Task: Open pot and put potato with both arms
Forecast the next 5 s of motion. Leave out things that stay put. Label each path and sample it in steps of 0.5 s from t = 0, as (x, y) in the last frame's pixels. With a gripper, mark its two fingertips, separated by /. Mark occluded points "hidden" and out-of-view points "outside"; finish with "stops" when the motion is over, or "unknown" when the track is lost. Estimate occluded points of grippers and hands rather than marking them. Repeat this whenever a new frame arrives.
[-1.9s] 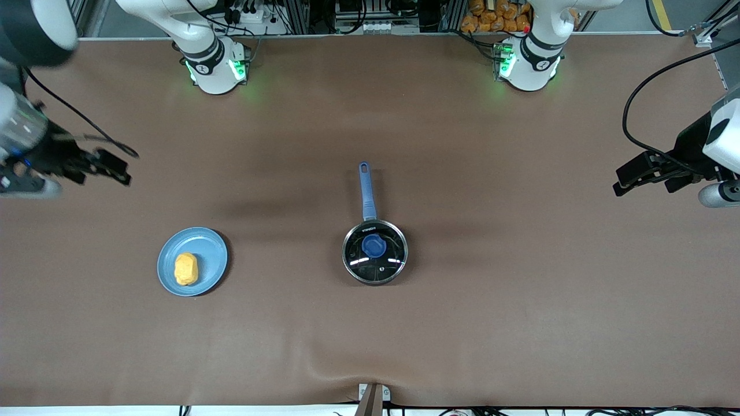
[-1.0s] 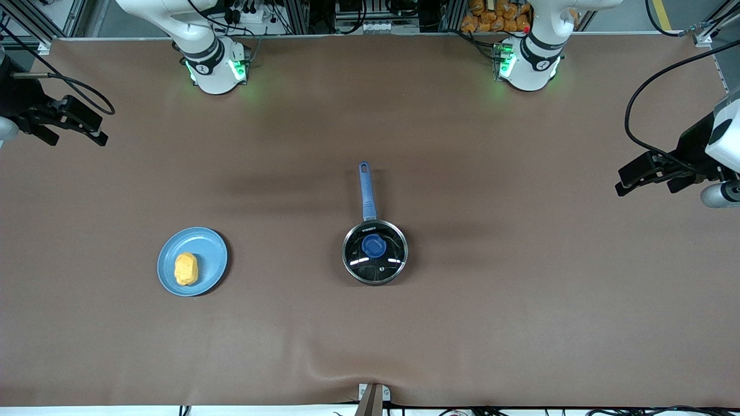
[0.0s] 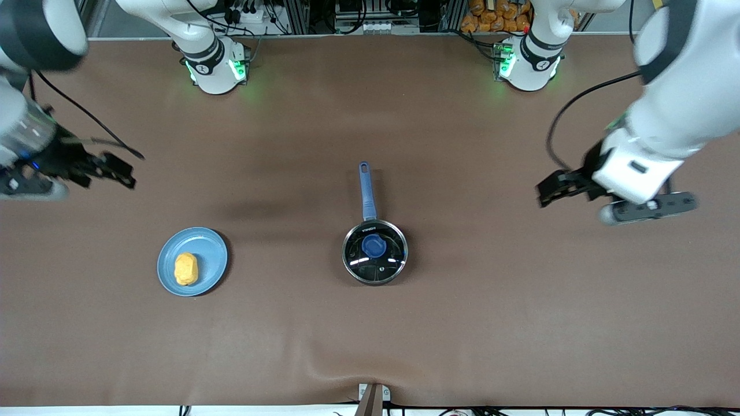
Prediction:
yellow potato: (186, 269) (186, 269) (186, 269) (186, 269) (186, 271) (186, 273) (195, 276) (225, 274) (251, 268) (294, 254) (350, 244)
glass lid with blue knob: (375, 252) (375, 252) (375, 252) (375, 252) (375, 252) (375, 252) (375, 252) (381, 255) (405, 264) (471, 255) (515, 247)
robot's left gripper: (544, 203)/(588, 196) (451, 226)/(490, 216) (397, 234)/(433, 227) (372, 237)/(407, 232) (362, 241)/(395, 237) (359, 245)/(392, 242) (360, 247)/(392, 243) (364, 251)/(385, 249) (383, 260)/(405, 256) (453, 252)/(476, 248) (507, 242)/(529, 240)
robot's right gripper: (90, 183)/(132, 184) (126, 228)/(163, 229) (147, 257)/(181, 256) (164, 269)/(196, 267) (175, 273)/(204, 271) (179, 277)/(198, 275) (182, 284)/(201, 282) (218, 278)/(238, 276) (243, 271)/(263, 269) (282, 259)/(302, 258) (348, 239)/(368, 236)

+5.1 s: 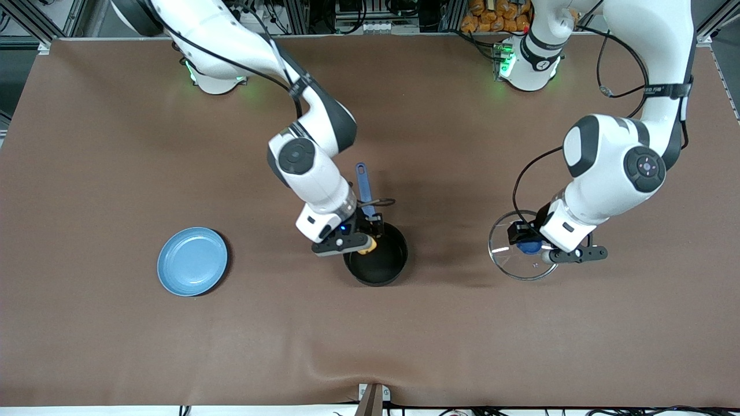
yellow potato: (365, 242) (370, 260) (374, 263) stops
glass lid with blue knob: (524, 245) (516, 256) (512, 259) stops
robot's left gripper: (511, 242)/(532, 240) (505, 254)/(525, 253) (501, 255)/(523, 254) (499, 256)/(529, 256) (518, 245)/(552, 246) (553, 213)/(592, 216) (580, 192)/(625, 194) (584, 182)/(632, 184) (593, 183)/(641, 183) (607, 180)/(655, 178) (620, 172)/(669, 171)
robot's right gripper: (356, 243)/(375, 240) (359, 263)/(377, 259) (366, 265)/(384, 261) (369, 263)/(387, 259) (364, 268)/(390, 262) (338, 263)/(369, 258) (234, 262)/(274, 265) (154, 241)/(195, 244) (83, 195)/(127, 198) (59, 170)/(105, 172) (63, 169)/(109, 171)

